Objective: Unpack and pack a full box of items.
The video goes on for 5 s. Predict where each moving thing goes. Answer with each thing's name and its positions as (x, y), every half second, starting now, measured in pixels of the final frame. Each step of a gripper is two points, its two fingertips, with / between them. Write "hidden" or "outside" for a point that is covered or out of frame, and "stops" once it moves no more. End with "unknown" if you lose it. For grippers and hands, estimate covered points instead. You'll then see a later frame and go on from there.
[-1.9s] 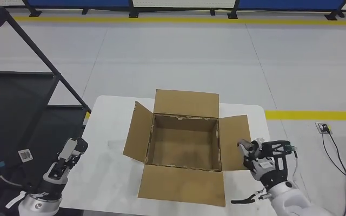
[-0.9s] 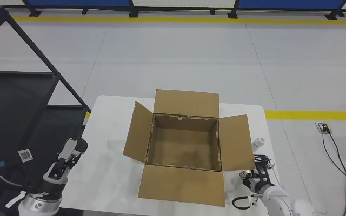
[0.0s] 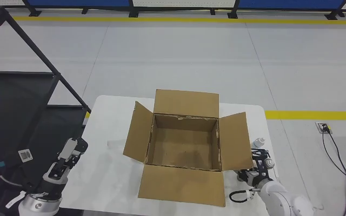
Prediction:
cardboard box: (185, 144) (183, 143) (176, 141) (169, 140) stops
small wire spool: (241, 177) hidden hidden hidden (241, 177) (241, 177) (241, 177) (241, 177) (244, 174) (237, 144) hidden
clear tape strip: (126, 144) (125, 143) (121, 142) (116, 141) stops
robot's left gripper: (80, 140)/(72, 141) (80, 140)/(72, 141) (80, 140)/(72, 141) (80, 140)/(72, 141) (80, 140)/(72, 141) (80, 140)/(72, 141) (80, 140)/(72, 141) (80, 140)/(72, 141) (80, 140)/(72, 141) (64, 147)/(52, 147) (58, 154)/(43, 154)
robot's right gripper: (230, 167)/(251, 167) (219, 161)/(236, 160) (209, 157)/(226, 154) (201, 155)/(218, 150) (219, 157)/(244, 153) (227, 159)/(255, 156) (233, 180)/(265, 170) (231, 180)/(257, 172) (239, 173)/(244, 171) (231, 143)/(238, 140) (168, 136)/(173, 130)

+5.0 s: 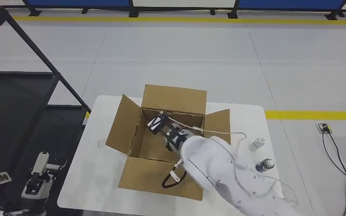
blue spray can: (264, 165) (264, 165) (264, 165) (264, 165) (264, 165) (264, 165) (264, 165) (264, 165) (264, 161) (240, 148) (199, 136)
robot's right gripper: (168, 136)/(173, 130) (156, 137)/(161, 134) (159, 142)/(165, 138) (147, 146)/(169, 129) (137, 137)/(162, 120) (193, 132)/(232, 118) (264, 160)/(299, 157) (255, 171)/(282, 168) (258, 163)/(266, 161) (248, 148)/(257, 145) (181, 142)/(188, 136)

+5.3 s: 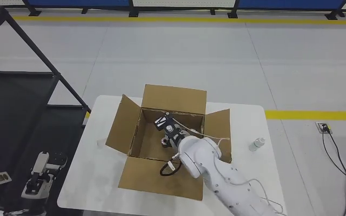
small white bottle: (257, 144) (257, 144) (257, 144) (257, 144) (257, 144) (257, 144) (257, 144) (251, 138) (221, 133) (190, 138) hidden
robot's right gripper: (167, 135)/(174, 130) (172, 133)/(180, 128) (169, 134)/(182, 127) (166, 137)/(191, 124) (177, 131)/(207, 118) (244, 133)/(277, 132) (247, 141)/(273, 142) (257, 133)/(263, 133) (214, 127)/(221, 124) (170, 141)/(176, 137) (173, 142)/(180, 138)

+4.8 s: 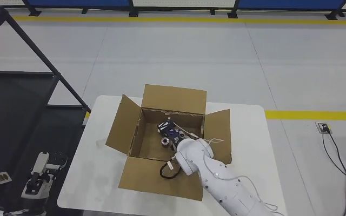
robot's left gripper: (58, 154)/(43, 154) (58, 154)/(43, 154) (58, 154)/(43, 154) (58, 154)/(43, 154) (58, 154)/(43, 154) (58, 154)/(43, 154) (58, 154)/(43, 154) (58, 154)/(43, 154) (80, 142)/(81, 140) (104, 139)/(113, 140) (118, 141)/(130, 145)
robot's right gripper: (174, 140)/(179, 137) (167, 143)/(181, 134) (169, 147)/(201, 127) (169, 147)/(201, 126) (169, 147)/(201, 126) (169, 147)/(201, 126) (169, 147)/(201, 126) (168, 148)/(200, 127) (191, 138)/(224, 126) (214, 142)/(240, 139) (202, 144)/(222, 137)

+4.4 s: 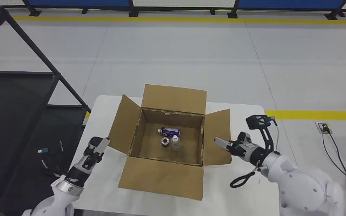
robot's left gripper: (100, 139)/(107, 139) (115, 140)/(127, 144) (132, 142)/(146, 145) (135, 141)/(149, 144) (147, 142)/(163, 145) (148, 144)/(165, 145) (145, 139)/(159, 142) (106, 157)/(112, 162) (120, 183)/(126, 188) (130, 184)/(134, 195) (135, 170)/(137, 181)
robot's right gripper: (213, 141)/(239, 137) (205, 143)/(227, 138) (187, 138)/(203, 131) (179, 132)/(193, 131) (172, 125)/(188, 127) (173, 123)/(189, 127) (172, 119)/(189, 123) (178, 108)/(194, 113) (200, 86)/(213, 100) (194, 89)/(208, 103) (198, 83)/(205, 97)

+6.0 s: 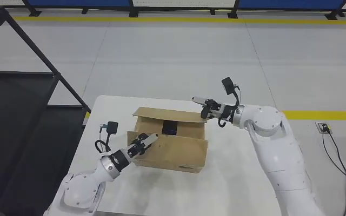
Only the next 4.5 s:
clear tape strip: (117, 140) (117, 140) (117, 140) (117, 140) (117, 140) (117, 140) (117, 140) (117, 139) (115, 133) (115, 126)
robot's left gripper: (147, 138)/(156, 135) (149, 139)/(158, 136) (155, 130)/(168, 121) (157, 129)/(169, 119) (136, 119)/(134, 103) (113, 123)/(103, 109) (114, 148)/(106, 129) (123, 149)/(116, 128) (120, 134)/(105, 115) (110, 123)/(93, 106)
robot's right gripper: (193, 98)/(203, 112) (189, 102)/(201, 116) (186, 103)/(196, 123) (184, 112)/(194, 132) (184, 118)/(194, 134) stops

